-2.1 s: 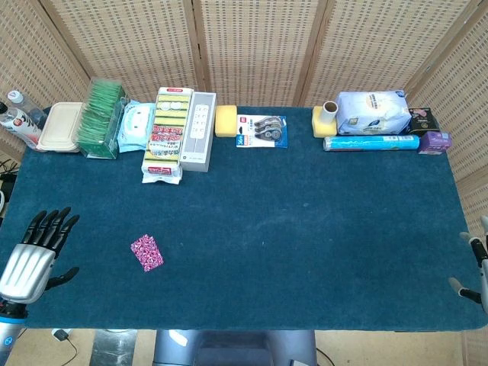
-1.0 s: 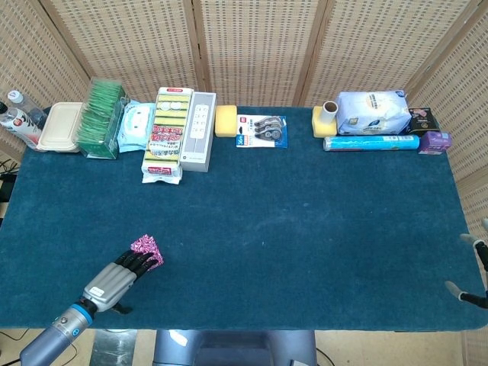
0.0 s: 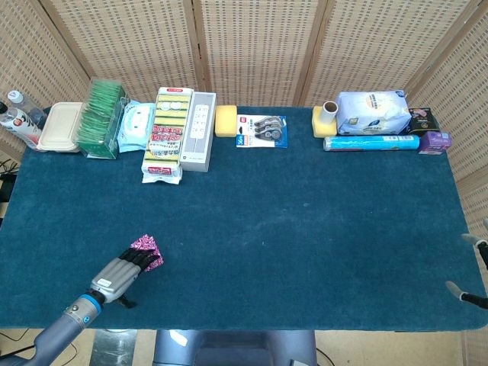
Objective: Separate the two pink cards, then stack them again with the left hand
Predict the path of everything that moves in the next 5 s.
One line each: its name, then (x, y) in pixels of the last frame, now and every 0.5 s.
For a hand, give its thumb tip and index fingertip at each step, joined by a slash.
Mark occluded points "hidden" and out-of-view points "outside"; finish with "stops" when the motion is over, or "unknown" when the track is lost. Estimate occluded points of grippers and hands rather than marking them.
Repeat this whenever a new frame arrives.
pink patterned card: (147, 252) (150, 251) (160, 254) (161, 254) (164, 253) (180, 254) (194, 256) (198, 257) stops
pink patterned card: (147, 252) (148, 252) (149, 252) (149, 252) (149, 251) (150, 251) (150, 251) (150, 251) (150, 251) (150, 251) (151, 242)
left robot hand: (136, 305)/(160, 257) (142, 306)/(166, 258) (153, 307)/(180, 259) (154, 307)/(180, 259) (149, 308)/(176, 262) (162, 309)/(191, 263) (178, 310)/(208, 265) (167, 307)/(197, 260) (140, 300)/(167, 252) (125, 309)/(153, 261) (129, 299)/(155, 251)

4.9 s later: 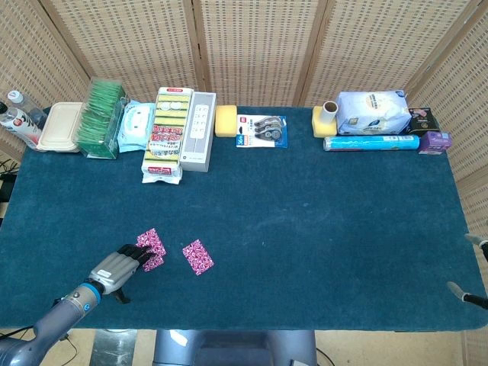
pink patterned card: (152, 245) (150, 233) (148, 226) (147, 224) (147, 224) (147, 219) stops
left robot hand: (129, 301)/(156, 254) (132, 288)/(155, 242) (132, 278)/(153, 233) (127, 275)/(148, 228) (131, 276)/(153, 230) (133, 271)/(153, 224) (136, 265)/(160, 220) (135, 266)/(157, 232) (136, 268)/(156, 241) (138, 266)/(161, 241) (139, 264)/(163, 242)

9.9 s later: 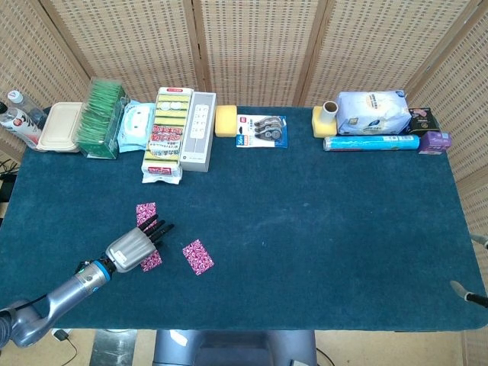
pink patterned card: (148, 254) (156, 251) (170, 252) (189, 258) (197, 259) stops
left robot hand: (141, 265)/(162, 244) (149, 261)/(170, 241) (162, 261)/(185, 241) (182, 267)/(205, 248) (189, 269)/(213, 249) (191, 269)/(214, 249) (191, 268)/(214, 246) (189, 268)/(212, 245) (185, 265)/(213, 237) (155, 239)/(182, 213) (135, 227)/(161, 205)

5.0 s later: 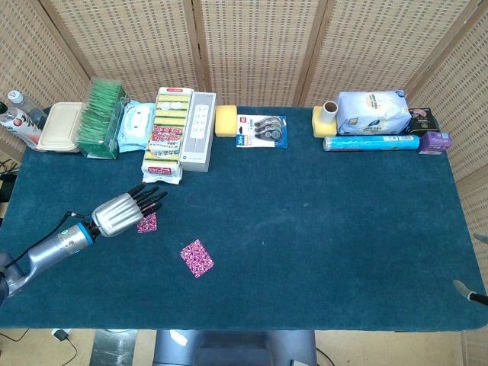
pink patterned card: (146, 217) (146, 217) (146, 217) (146, 217) (146, 217) (147, 216) (159, 220) (175, 234) (187, 248) (191, 251) (197, 255)
left robot hand: (135, 227)/(161, 205) (140, 232)/(167, 214) (141, 233)/(168, 216) (142, 232)/(166, 218) (141, 232)/(163, 221) (142, 231)/(163, 221) (154, 235)/(175, 225) (170, 249)/(191, 238) (181, 262)/(202, 251) (185, 266)/(207, 253) (191, 270)/(214, 255)

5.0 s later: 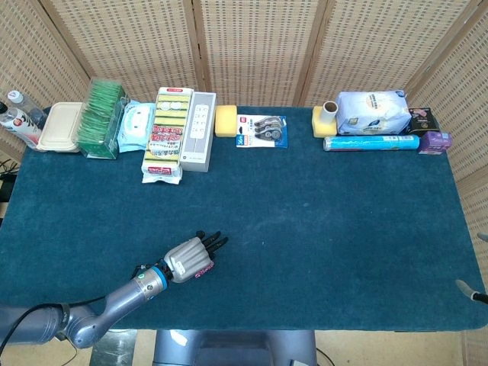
left robot hand: (191, 270)/(214, 255) (192, 271)/(215, 255) (192, 270)/(216, 252) (192, 270)/(216, 251) (191, 271)/(218, 249) (178, 261)/(203, 233) (166, 256)/(191, 225) (170, 262)/(194, 232) (170, 262)/(194, 232) (170, 264)/(195, 234) (171, 267)/(197, 236)

